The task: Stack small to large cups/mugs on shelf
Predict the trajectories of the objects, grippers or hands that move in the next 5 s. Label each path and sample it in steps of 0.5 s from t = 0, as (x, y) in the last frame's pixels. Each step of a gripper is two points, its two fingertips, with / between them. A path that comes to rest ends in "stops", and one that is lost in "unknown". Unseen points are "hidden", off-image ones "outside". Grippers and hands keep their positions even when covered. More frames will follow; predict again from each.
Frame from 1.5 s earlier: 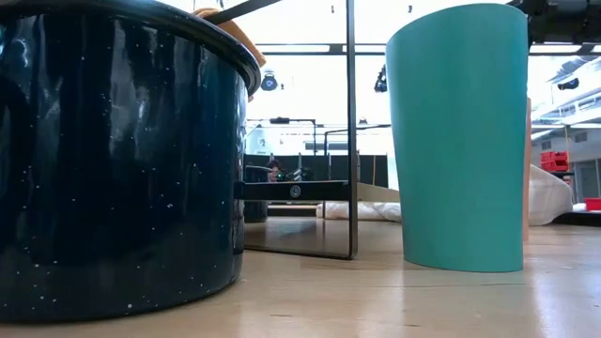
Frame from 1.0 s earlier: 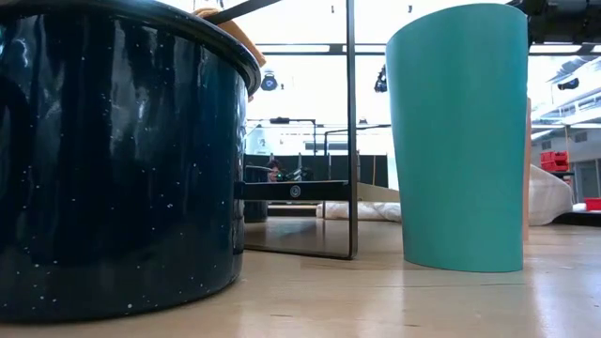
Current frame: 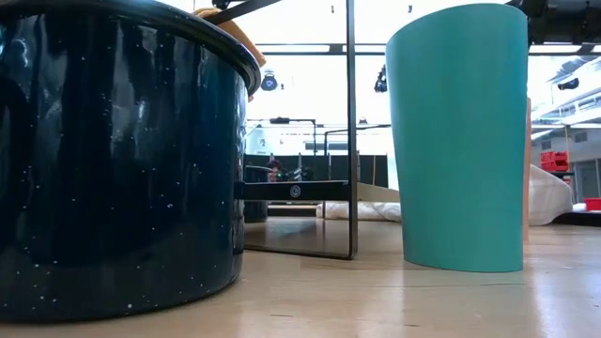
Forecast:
black robot gripper: outside outside outside (173, 92)/(191, 99) (177, 116)/(196, 122) (178, 126)/(196, 132) (181, 128)/(193, 132) (184, 128)/(190, 131) (188, 124)/(193, 126) (190, 116)/(194, 118) (195, 98)/(200, 100)

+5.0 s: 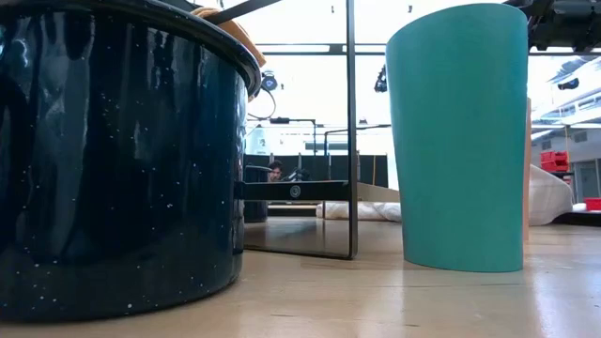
purple translucent tumbler: hidden hidden (285, 52) (297, 73) (307, 92) (309, 104) (311, 117) (309, 125) (314, 121) (322, 140) (323, 141)
black robot gripper: (195, 98)/(200, 100) (224, 46)/(228, 48) (283, 26)/(286, 28) (295, 47)/(299, 48) (305, 66)/(309, 66) (306, 79)/(310, 78) (307, 92)/(311, 90) (305, 101)/(309, 100) (308, 97)/(312, 95) (315, 115)/(318, 114) (314, 118)/(318, 116)

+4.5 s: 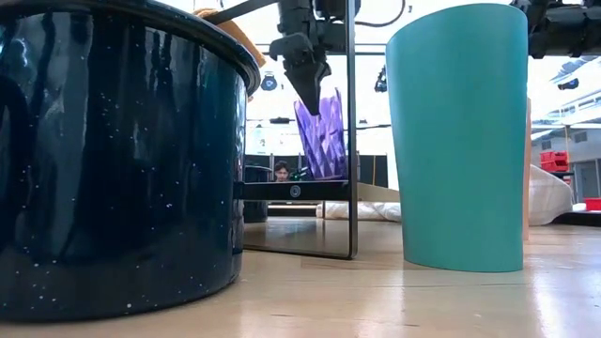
purple translucent tumbler: (322, 140) (323, 141) (324, 143) (325, 144) (327, 144) (331, 144) stops
black robot gripper: (315, 115)/(318, 114) (314, 118)/(318, 116) (314, 120)/(318, 118) (315, 122)/(318, 120) (316, 123)/(320, 120) (317, 124)/(321, 121) (315, 122)/(323, 122) (325, 121)/(332, 119) (325, 122)/(332, 120) (326, 114)/(332, 112) (327, 106)/(333, 105)

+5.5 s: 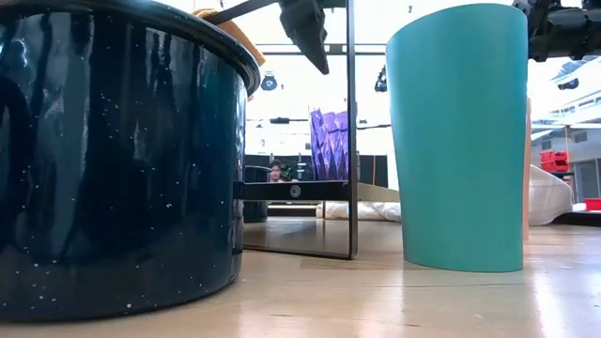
black robot gripper: (325, 75)/(329, 73) (270, 40)/(274, 38) (272, 8)/(276, 6) outside outside outside outside outside outside outside (490, 101)/(509, 105)

